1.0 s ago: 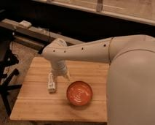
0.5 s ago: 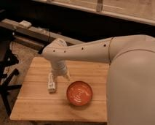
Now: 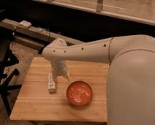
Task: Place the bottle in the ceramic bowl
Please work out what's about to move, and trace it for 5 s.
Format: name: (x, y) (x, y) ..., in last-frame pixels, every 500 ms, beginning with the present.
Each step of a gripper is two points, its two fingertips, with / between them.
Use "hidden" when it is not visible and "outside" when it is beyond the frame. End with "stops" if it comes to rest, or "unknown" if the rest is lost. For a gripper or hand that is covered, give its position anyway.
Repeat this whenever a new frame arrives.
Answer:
small white bottle: (52, 83) (52, 83) (52, 83) (52, 83) (52, 83) (52, 83) (51, 83) (52, 83) (54, 82) (61, 83) (68, 84)
robot's right gripper: (54, 82)/(69, 81) (54, 82)/(69, 81) (54, 82)/(69, 81) (53, 82)/(68, 80) (45, 79)/(59, 76) (43, 79)/(56, 76) (45, 80)/(57, 77) (48, 82)/(55, 80) (52, 79)/(53, 79) (61, 80)/(62, 80) (70, 81)/(74, 81)

